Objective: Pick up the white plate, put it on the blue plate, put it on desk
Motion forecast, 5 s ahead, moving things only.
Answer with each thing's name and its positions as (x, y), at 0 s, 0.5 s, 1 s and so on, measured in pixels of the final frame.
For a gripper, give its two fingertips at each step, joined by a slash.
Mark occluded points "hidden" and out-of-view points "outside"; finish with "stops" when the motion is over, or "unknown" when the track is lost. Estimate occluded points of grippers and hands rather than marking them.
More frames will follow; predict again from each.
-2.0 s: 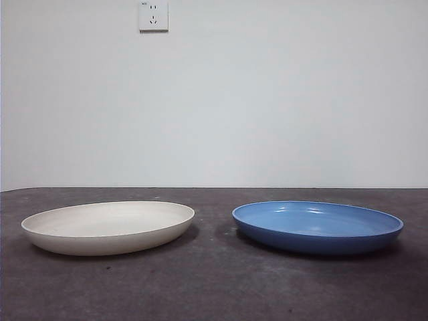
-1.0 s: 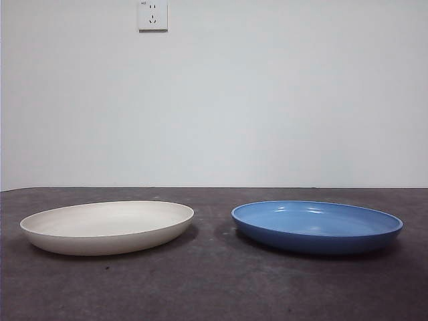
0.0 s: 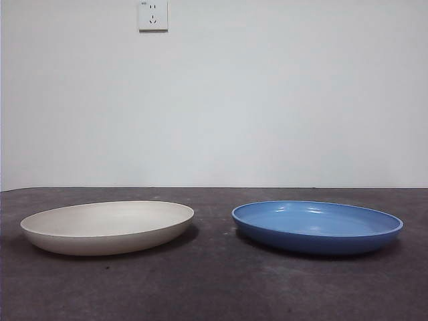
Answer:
white plate: (108, 227) (108, 227) (108, 227) (108, 227) (108, 227) (108, 227) (108, 227) (108, 227) (108, 228) (114, 214) (154, 141)
left gripper: outside outside outside outside (51, 91)/(3, 114) (64, 163)/(14, 178) (71, 198)/(24, 211) (69, 216)/(24, 225) (55, 222)/(35, 224) (55, 208)/(47, 208) (93, 134)/(84, 134)

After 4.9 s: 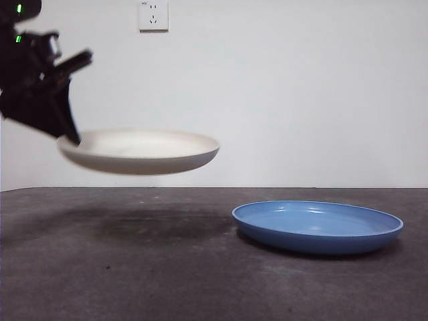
white plate: (138, 151) (213, 104) (283, 137) (310, 189) (315, 213) stops
left gripper: (78, 143)/(70, 143) (148, 100)/(140, 99) (214, 132)/(206, 131) (236, 178)/(229, 178) (249, 195)/(233, 196) (259, 195)/(226, 203) (246, 127)/(209, 143) (193, 6)/(159, 28) (137, 2)/(110, 40) (133, 29)/(102, 78) (133, 29)/(102, 78)

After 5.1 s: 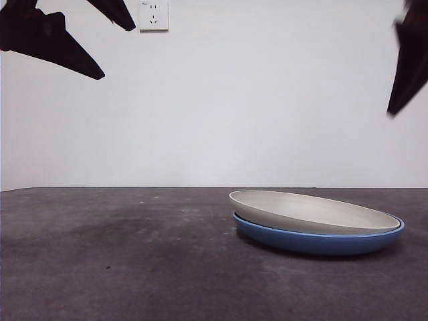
white plate: (314, 215) (314, 215) (314, 215) (313, 216) (312, 216) (306, 202) (282, 164) (235, 170) (212, 194) (209, 211) (210, 213)
blue plate: (318, 228) (318, 228) (318, 228) (318, 228) (317, 228) (311, 214) (286, 176) (238, 183) (216, 208) (213, 224) (214, 225)
right gripper: (391, 115)/(427, 134) (368, 184)/(418, 197) (363, 212)/(404, 222) (368, 221)/(396, 226) (373, 223)/(384, 224) (368, 201)/(378, 202) (345, 162)/(355, 162) (301, 168)/(311, 168) (280, 194)/(290, 195) (277, 213)/(286, 214) (263, 193)/(292, 208)

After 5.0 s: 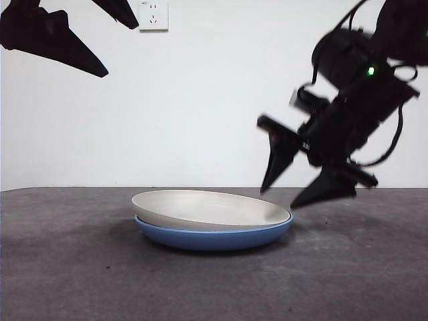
left gripper: (136, 27)/(106, 75) (136, 27)/(106, 75) (136, 27)/(106, 75) (136, 28)/(107, 74) (132, 33)/(109, 69) (123, 48)/(118, 55) (123, 48)/(118, 55) (123, 48)/(118, 55) (121, 7)/(116, 14) outside outside
right gripper: (262, 193)/(292, 207) (271, 108)/(300, 127) (300, 55)/(329, 88) (347, 55)/(377, 96) (349, 57)/(375, 94) (359, 72)/(365, 80) stops

